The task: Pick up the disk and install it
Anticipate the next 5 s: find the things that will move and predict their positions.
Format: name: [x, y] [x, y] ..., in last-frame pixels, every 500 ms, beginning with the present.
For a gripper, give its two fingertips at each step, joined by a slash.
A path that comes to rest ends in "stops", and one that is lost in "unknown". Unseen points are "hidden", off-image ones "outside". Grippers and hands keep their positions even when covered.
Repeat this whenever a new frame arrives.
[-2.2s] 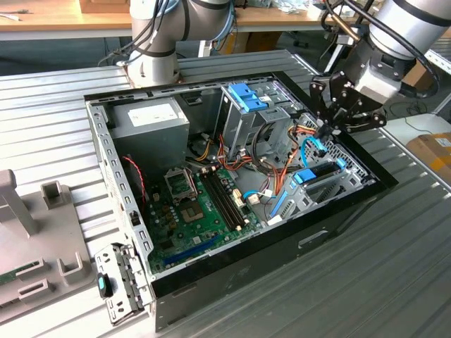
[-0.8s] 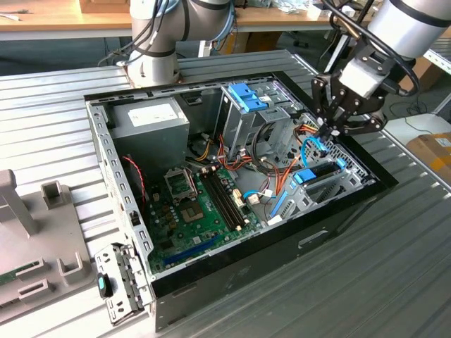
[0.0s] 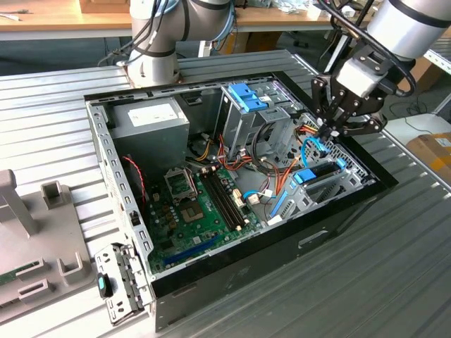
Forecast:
black SATA power connector with coloured wires: [319, 136] [321, 135] [323, 134] [325, 134] [329, 134] [333, 135] stops
gripper: [322, 136]/[325, 139] [325, 139]/[328, 141] [326, 137]/[328, 139] [327, 134]/[330, 136] [331, 133]/[334, 135] [336, 136]/[339, 138] [338, 138]/[341, 141] stops

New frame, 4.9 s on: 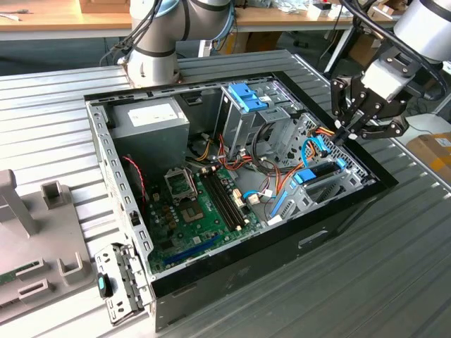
black SATA power connector with coloured wires: [335, 137] [336, 138] [336, 138] [337, 140] [338, 142] [335, 144] [332, 145] [330, 145] [329, 146] [328, 147] [325, 149]
gripper: [338, 138]/[341, 141] [339, 139]/[342, 141] [339, 139]/[342, 141] [339, 139]/[342, 142] [341, 142]/[344, 144] [339, 144]/[342, 147] [335, 146]/[337, 149] [333, 147]/[336, 150] [332, 146]/[335, 149] [332, 148]/[334, 151] [330, 150]/[332, 152]

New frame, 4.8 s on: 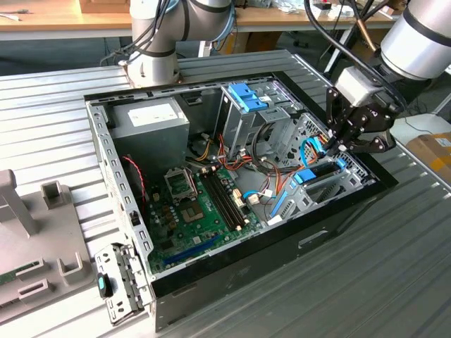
black SATA power connector with coloured wires: [326, 149] [324, 151] [322, 152] [322, 153] [322, 154] [322, 155] [322, 156] stops
gripper: [331, 149]/[334, 152] [329, 151]/[331, 154] [328, 152]/[330, 155] [327, 152]/[329, 155] [328, 154]/[330, 157] [327, 155]/[329, 158] [327, 156]/[329, 159] [327, 157]/[330, 159] stops

